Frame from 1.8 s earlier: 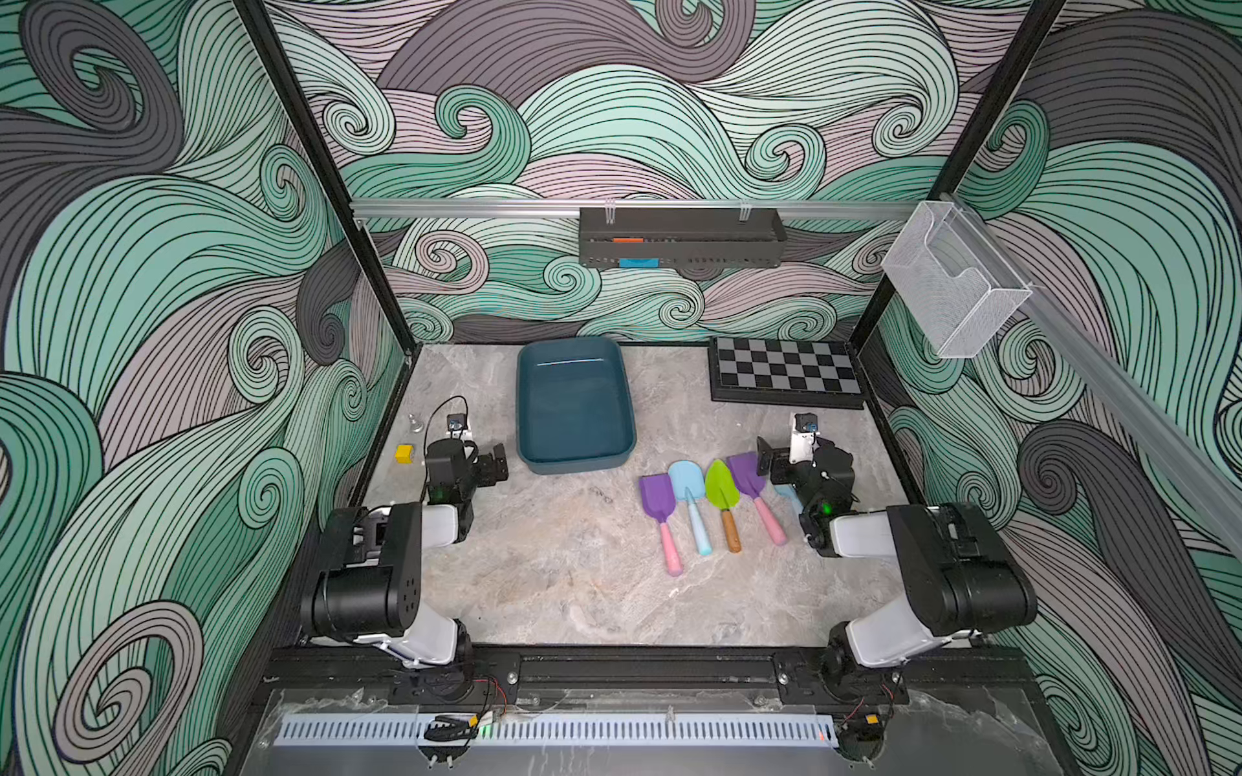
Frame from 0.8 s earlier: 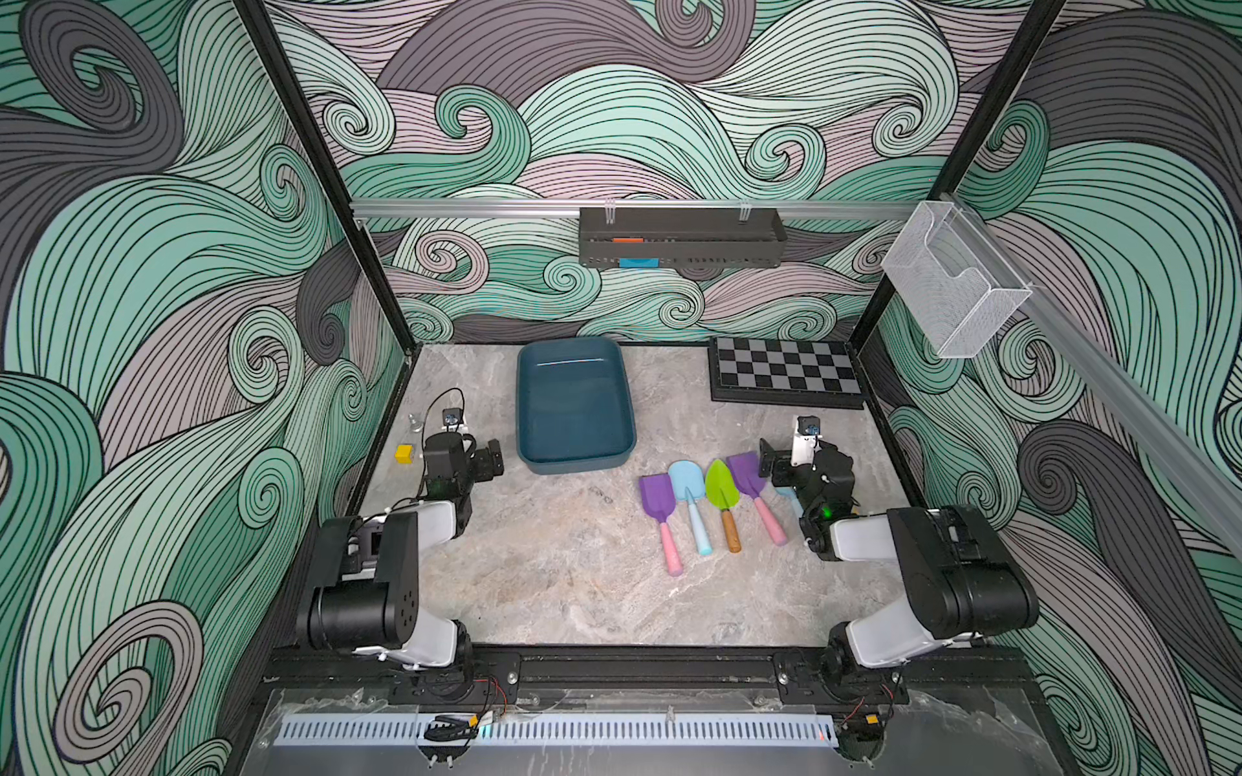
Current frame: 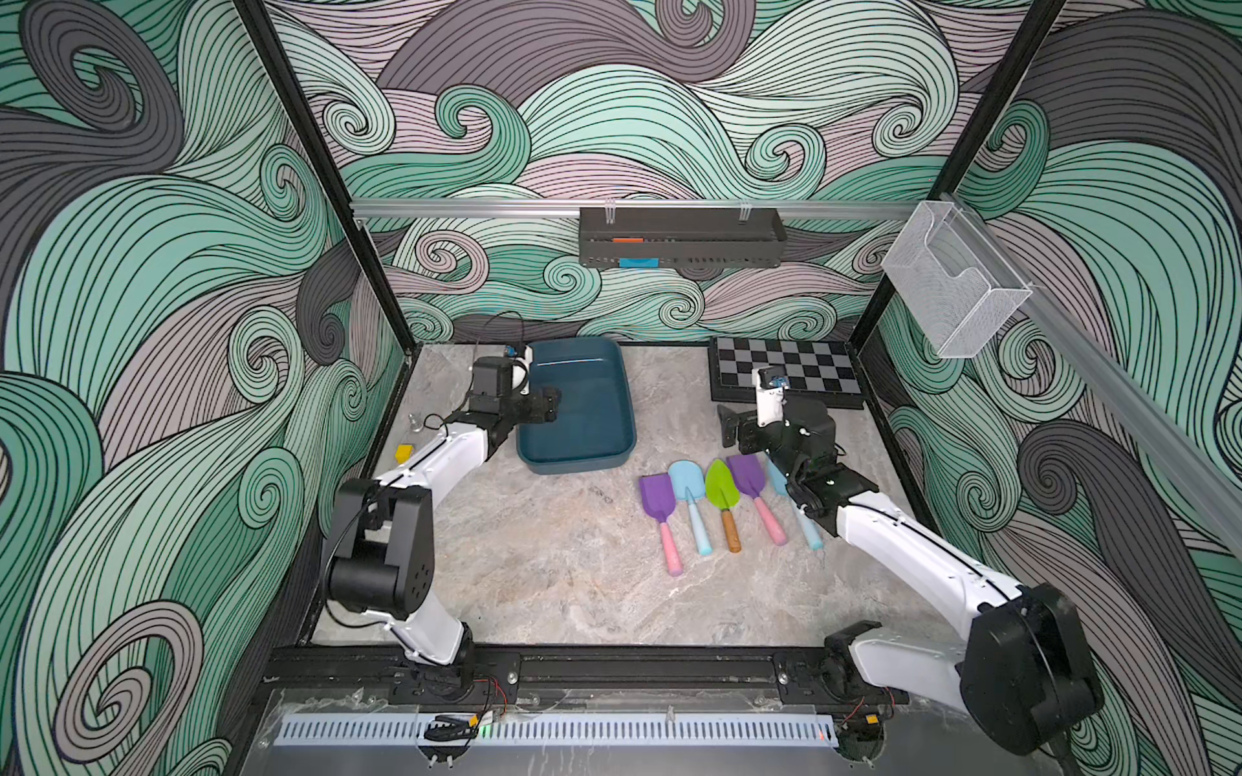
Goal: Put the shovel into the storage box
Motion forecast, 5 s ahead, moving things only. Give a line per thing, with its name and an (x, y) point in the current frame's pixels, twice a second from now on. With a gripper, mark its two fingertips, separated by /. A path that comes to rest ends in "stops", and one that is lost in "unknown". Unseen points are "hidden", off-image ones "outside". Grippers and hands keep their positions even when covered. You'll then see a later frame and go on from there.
dark teal storage box: (574, 404) (574, 404) (578, 427) (578, 451) (578, 454) stops
purple shovel with pink handle: (662, 518) (662, 518) (662, 518) (662, 518) (662, 518) (662, 518) (663, 517) (668, 505) (654, 489) (650, 487) (643, 481)
robot's left gripper: (526, 394)/(559, 395) (569, 435)/(597, 438) (560, 476)/(589, 480) (560, 504)/(591, 511) (556, 475)/(591, 481) (555, 477)/(589, 484) (554, 481)/(590, 487) (564, 478)/(599, 484) (602, 468)/(632, 474) (626, 469)/(632, 470) (631, 464)/(634, 464)
robot's right gripper: (719, 408)/(766, 398) (674, 465)/(715, 448) (673, 482)/(713, 464) (662, 510)/(701, 490) (663, 547)/(689, 535) (665, 553)/(684, 544) (669, 549)/(679, 546) (677, 539)/(688, 535) (666, 521)/(676, 516) (656, 527)/(667, 521) (642, 527)/(669, 511)

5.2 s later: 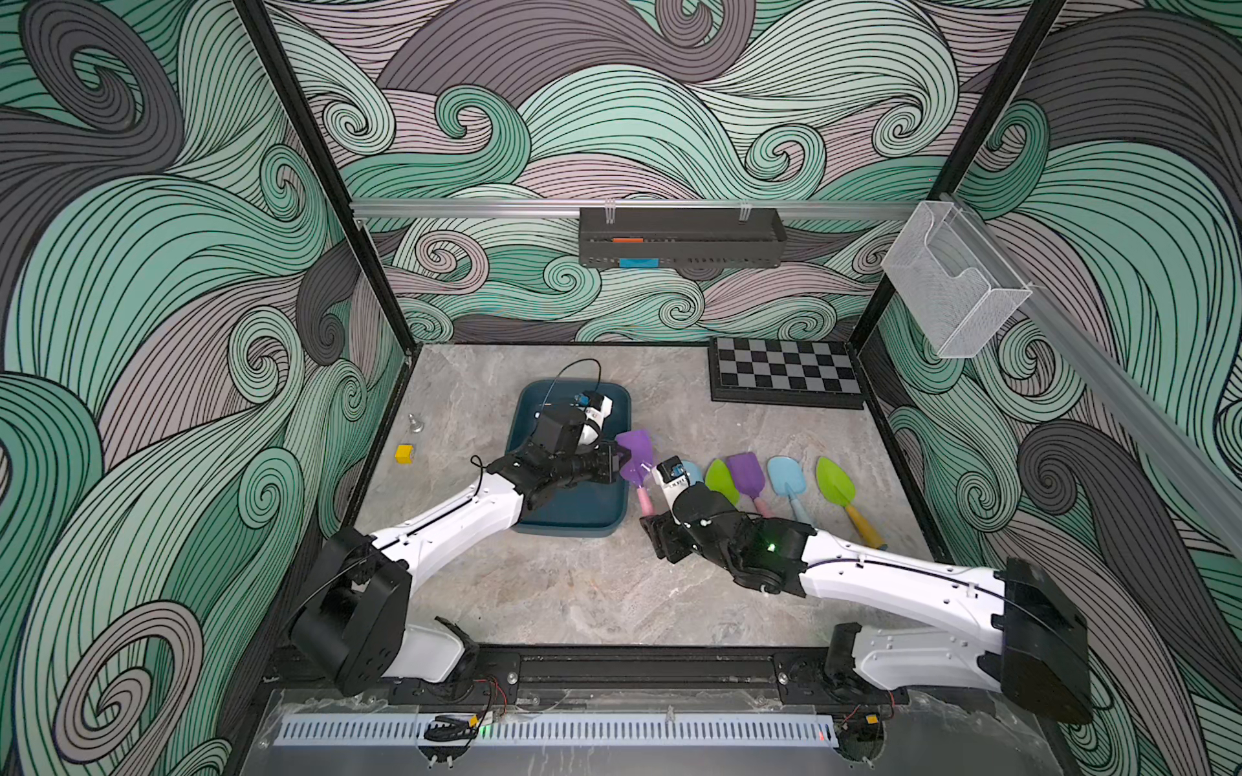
purple shovel with pink handle: (640, 479) (591, 423) (609, 457) (627, 466) stops
light blue shovel: (691, 501) (691, 501) (691, 501) (691, 501) (691, 501) (687, 504) (693, 491) (679, 462) (664, 468) (653, 454) (607, 429)
robot's left gripper: (624, 452)/(627, 452) (577, 404)/(580, 405) (602, 435)/(604, 434) (620, 442)/(627, 440) (614, 429)/(630, 426) (606, 430)/(623, 429) (610, 431)/(628, 431) (630, 448)/(648, 449) (641, 443)/(652, 443) (650, 439)/(652, 439) (586, 375)/(588, 375)
robot's right gripper: (644, 520)/(672, 504) (684, 519)/(714, 509) (686, 521)/(716, 511) (685, 525)/(718, 515) (685, 535)/(714, 526) (689, 533)/(702, 530) (699, 524)/(710, 521) (687, 495)/(698, 492) (672, 502)/(682, 497) (659, 504)/(685, 492) (693, 510)/(725, 501)

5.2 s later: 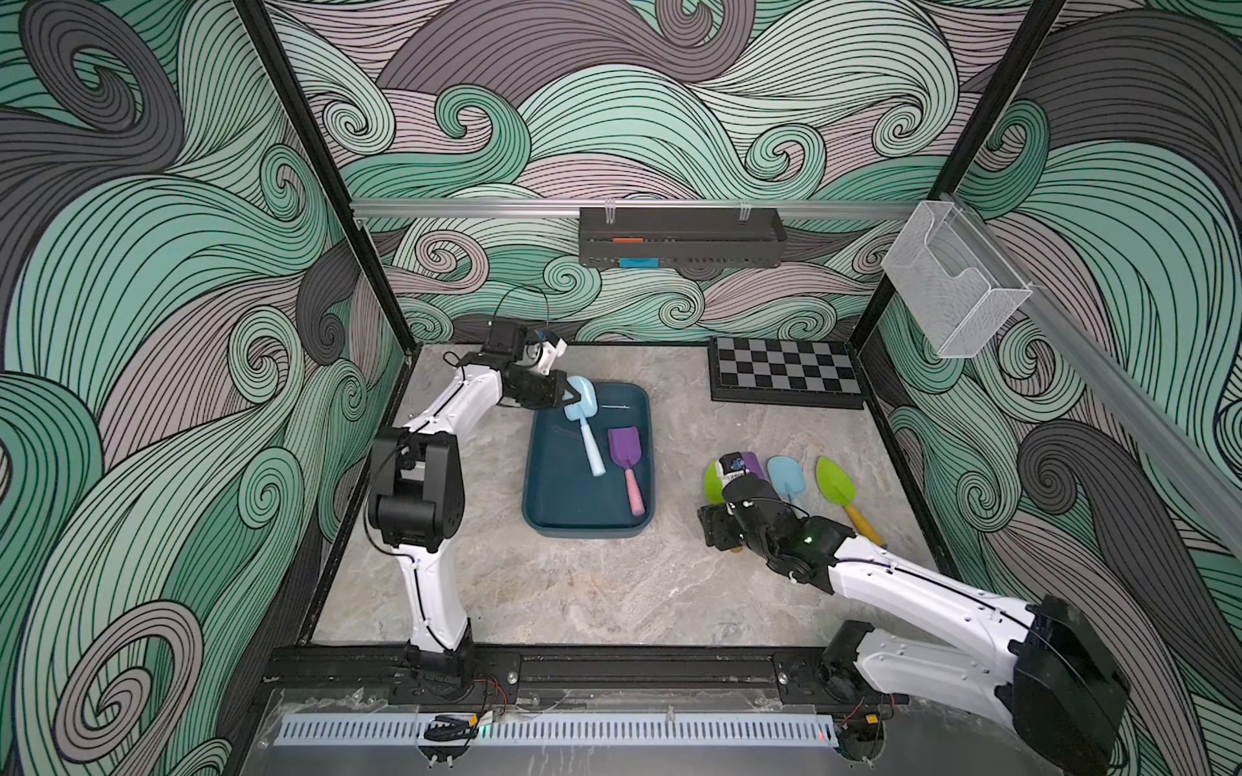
light blue shovel: (586, 419) (592, 449) (598, 469) stops
green shovel with wooden handle: (724, 501) (724, 501) (724, 501) (724, 501) (715, 503) (689, 482) (669, 462) (645, 440) (584, 415) (572, 456) (572, 477)
robot's left gripper: (578, 399)/(579, 399) (590, 431)/(591, 431) (587, 447)/(598, 445) (583, 415)/(597, 414) (590, 421)/(604, 420) (638, 435)/(653, 435) (654, 442)/(659, 442) (652, 432)/(652, 432) (578, 399)/(579, 399) (566, 427)/(567, 427) (572, 455)/(578, 456)
robot's right gripper: (701, 513)/(734, 505) (702, 511)/(736, 504) (703, 513)/(737, 506) (706, 521)/(734, 519) (715, 528)/(724, 527) (693, 494)/(702, 492) (672, 490)/(682, 486) (670, 493)/(700, 481) (708, 507)/(742, 499) (719, 505)/(753, 499) (724, 510)/(759, 506)

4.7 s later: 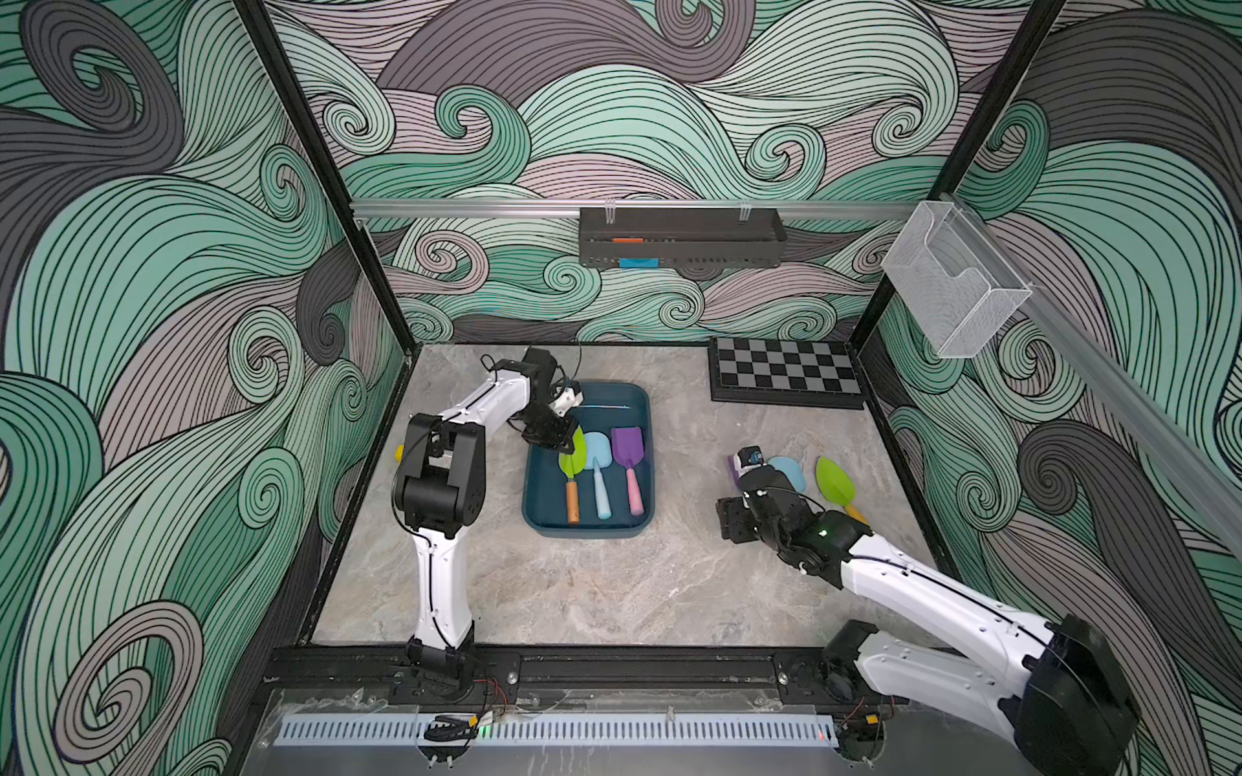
purple shovel with pink handle: (755, 493) (755, 493) (754, 494) (749, 493) (707, 474) (684, 477) (660, 455) (633, 425) (623, 452) (623, 471) (616, 476)
robot's left gripper: (571, 451)/(572, 451) (568, 460)/(579, 461) (579, 418)/(595, 422) (591, 426)/(609, 429) (640, 432)/(656, 434) (659, 444)/(672, 446) (673, 441)/(675, 441) (621, 395)/(624, 395) (614, 418)/(615, 418) (618, 436)/(624, 437) (598, 435)/(612, 437)
robot's right gripper: (719, 506)/(754, 501) (730, 507)/(764, 505) (747, 507)/(781, 512) (749, 509)/(756, 510) (707, 496)/(714, 495) (681, 494)/(688, 492) (679, 496)/(692, 493) (697, 495)/(729, 487) (725, 503)/(755, 501) (734, 499)/(766, 499) (774, 490)/(804, 499)

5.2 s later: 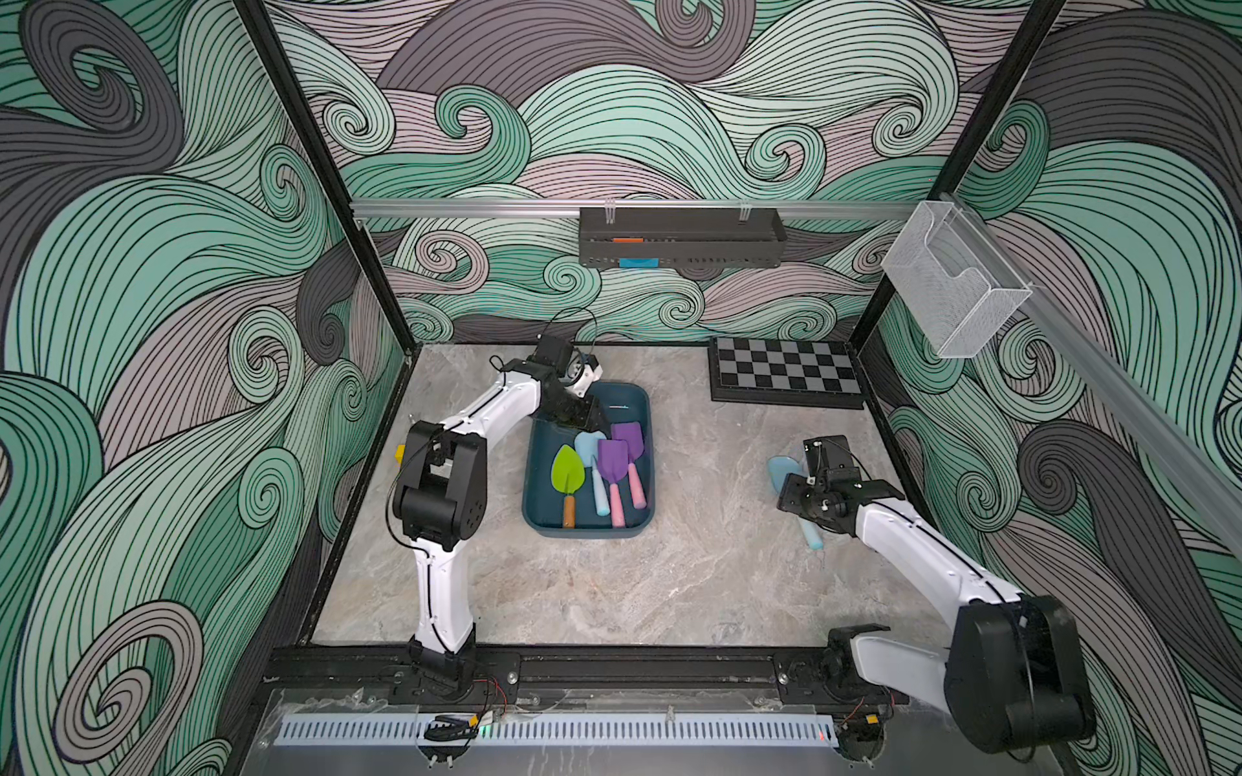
light blue shovel: (794, 497) (794, 497) (786, 498) (756, 490) (699, 470) (684, 471) (680, 468) (614, 427) (582, 455) (574, 474) (572, 479)
robot's left gripper: (591, 423)/(607, 426) (588, 427)/(604, 430) (591, 420)/(607, 423) (612, 416)/(626, 418) (658, 430)/(672, 434) (672, 436)/(675, 437) (675, 436)/(676, 436) (598, 390)/(599, 390) (576, 426)/(577, 426) (569, 441)/(577, 442) (568, 422)/(581, 423)
robot's right gripper: (786, 495)/(816, 506) (791, 507)/(819, 518) (783, 506)/(794, 510) (754, 504)/(761, 505) (693, 483)/(700, 482) (680, 487)/(687, 486) (673, 487)/(702, 481) (709, 490)/(742, 486) (737, 484)/(772, 485) (738, 489)/(775, 491) (789, 468)/(830, 483)

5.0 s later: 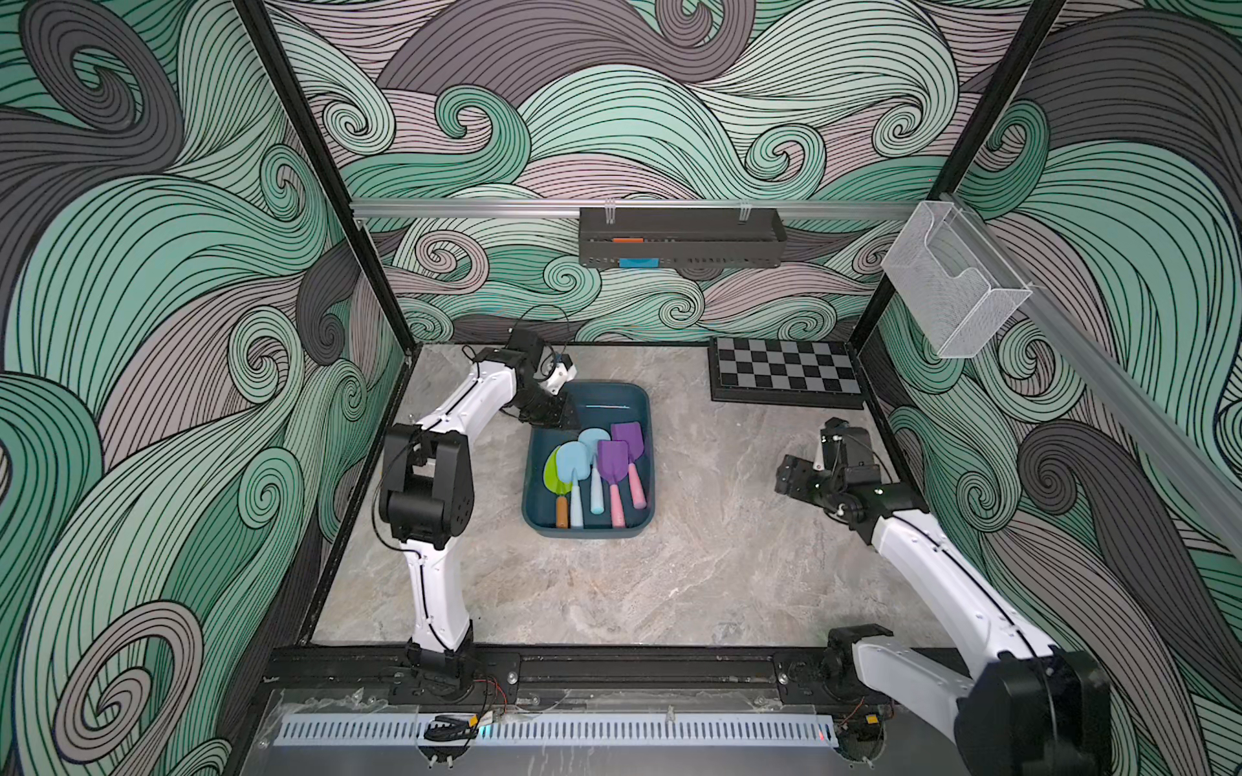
green shovel with yellow handle: hidden (848, 501) (847, 501) (842, 501) (832, 497) (814, 497) (744, 466) (680, 459) (663, 464) (648, 452) (605, 421)
robot's left gripper: (568, 426)/(580, 427) (576, 408)/(589, 410) (578, 413)/(591, 414) (579, 413)/(592, 414) (579, 412)/(592, 413) (581, 415)/(593, 416) (615, 415)/(626, 415) (646, 424)/(658, 426) (650, 430)/(651, 430) (642, 416)/(642, 416) (596, 406)/(596, 406)
robot's right gripper: (781, 471)/(821, 484) (829, 479)/(869, 503) (836, 486)/(875, 512) (820, 497)/(853, 519) (811, 507)/(832, 518) (808, 510)/(816, 514) (732, 476)/(740, 477) (672, 478)/(679, 477) (663, 486)/(670, 483) (659, 480)/(692, 470) (705, 489)/(740, 484)

